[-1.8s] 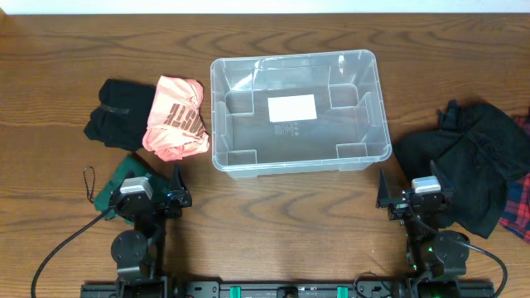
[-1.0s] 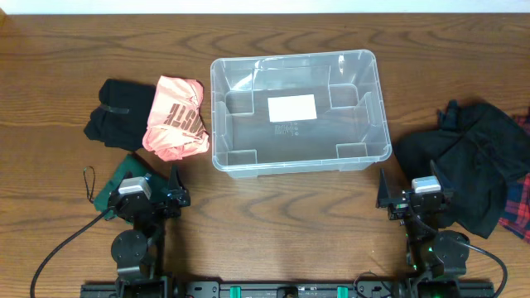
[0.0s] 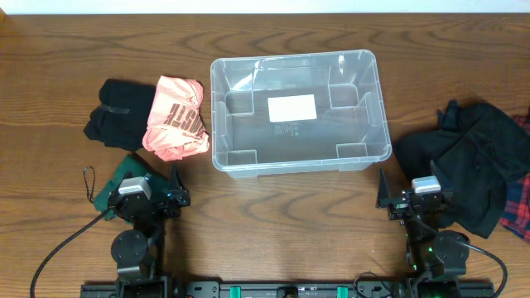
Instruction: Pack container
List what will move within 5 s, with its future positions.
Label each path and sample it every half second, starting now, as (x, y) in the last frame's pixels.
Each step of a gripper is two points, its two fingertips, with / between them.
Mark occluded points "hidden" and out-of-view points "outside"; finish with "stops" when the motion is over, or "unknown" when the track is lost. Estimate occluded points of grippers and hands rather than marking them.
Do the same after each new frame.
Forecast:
clear plastic bin: (300, 112) (300, 112) (300, 112) (300, 112) (300, 112) (300, 112) (300, 112) (300, 112) (300, 112) (299, 119) (299, 123)
large black garment: (465, 164) (465, 164) (465, 164) (465, 164) (465, 164) (465, 159) (465, 153) (469, 112) (363, 103) (321, 114) (321, 123)
robot's left gripper: (131, 170)/(174, 165) (133, 171)/(175, 166) (121, 158)/(166, 151) (122, 153)/(167, 144) stops
robot's right gripper: (381, 168)/(429, 162) (381, 168)/(427, 164) (406, 163)/(457, 166) (455, 141)/(500, 160) (504, 168)/outside (477, 162)/(497, 190) (476, 166)/(479, 169) (484, 96)/(488, 97) (342, 76)/(346, 74) (328, 114)/(332, 113) (317, 96)/(355, 88)

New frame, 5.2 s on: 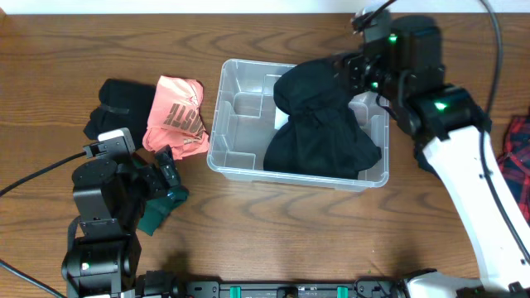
clear plastic bin: (299, 123) (299, 123) (300, 122) (301, 122) (305, 113) (308, 120) stops
red plaid shirt: (515, 180) (515, 180) (515, 180) (515, 180) (515, 180) (515, 180) (515, 180) (515, 180) (515, 180) (515, 174) (515, 146)
robot's right gripper: (332, 56)/(356, 49) (318, 103)/(318, 103) (321, 106)/(323, 106) (318, 113)/(318, 112) (314, 107)/(314, 106) (316, 117)/(324, 106) (405, 85)/(453, 87) outside outside (515, 170)/outside (528, 159)/(528, 160)

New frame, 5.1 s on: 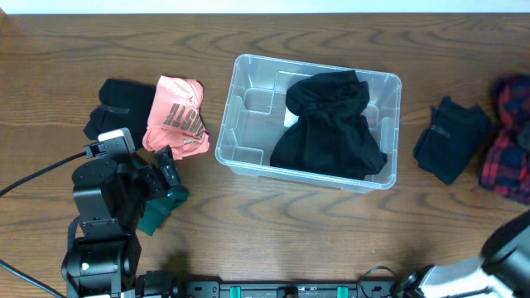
red plaid shirt: (515, 141) (388, 48) (324, 104) (299, 126) (299, 128) stops
folded navy garment: (453, 138) (453, 138) (453, 138) (453, 138) (453, 138) (453, 138) (453, 138) (453, 138) (453, 138) (451, 138) (426, 124)
robot's right gripper: outside (399, 68)/(400, 67) (311, 112)/(312, 112) (307, 133)/(321, 115) (296, 95)/(302, 89) (290, 133)/(292, 130) (420, 78)/(464, 90) (464, 140)/(490, 167) (450, 146)/(471, 168) (456, 154)/(456, 154) (483, 101)/(484, 101)

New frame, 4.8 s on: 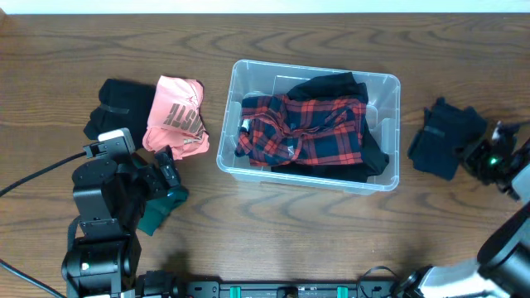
folded navy garment: (447, 137) (394, 103) (366, 104) (358, 123) (361, 125) (363, 131) stops
folded green garment: (141, 194) (141, 194) (141, 194) (141, 194) (141, 194) (141, 194) (141, 194) (141, 194) (144, 194) (151, 184) (224, 156)
robot's left gripper: (123, 156)/(168, 147) (123, 156)/(168, 147) (123, 156)/(168, 147) (123, 156)/(168, 147) (123, 156)/(168, 147) (123, 155)/(168, 146) (124, 155)/(168, 146) (109, 185)/(138, 155) (127, 221)/(143, 186) (138, 186)/(142, 180) (158, 122)/(161, 121)
robot's right gripper: (459, 144)/(459, 144) (423, 81)/(423, 81) (352, 126)/(352, 126) (331, 123)/(368, 123) (344, 90)/(360, 87) (337, 121)/(347, 121) (328, 112)/(363, 107) (370, 87)/(415, 86) (370, 96)/(413, 95) (370, 98)/(413, 96) (411, 95)/(456, 106)

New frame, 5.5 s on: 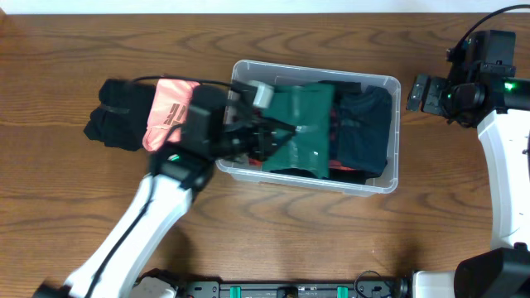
folded green garment: (298, 129) (322, 145) (320, 145) stops
pink printed shirt: (176, 118) (176, 118) (176, 118) (177, 118) (182, 119) (176, 99) (209, 88) (259, 109) (259, 117) (258, 126) (257, 129)
robot's left gripper: (294, 129)/(297, 130) (308, 140)/(323, 146) (250, 92)/(282, 99) (138, 118)/(170, 103) (155, 123)/(181, 112) (177, 115)/(178, 114) (200, 95)/(202, 96) (259, 123)/(262, 123) (229, 93)/(263, 98) (245, 107)/(247, 107) (248, 127)/(258, 129)

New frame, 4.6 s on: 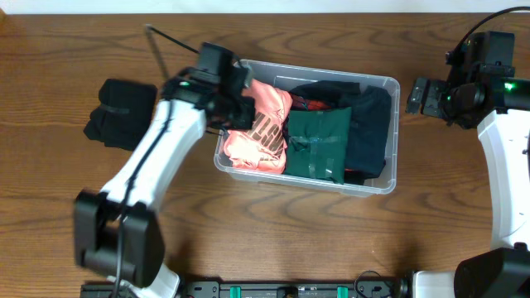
small folded black garment: (122, 114) (122, 114) (122, 114) (122, 114) (134, 111) (152, 92) (180, 75) (236, 103) (270, 120) (272, 119) (266, 125)
robot's left gripper: (252, 117)/(254, 117) (241, 122)/(260, 127) (99, 78)/(147, 68) (63, 123)/(88, 100) (95, 116)/(116, 100) (120, 103)/(121, 103) (184, 79)/(185, 80) (254, 110)/(255, 110) (254, 114)/(255, 113) (253, 111)/(254, 111) (236, 128)/(253, 118)

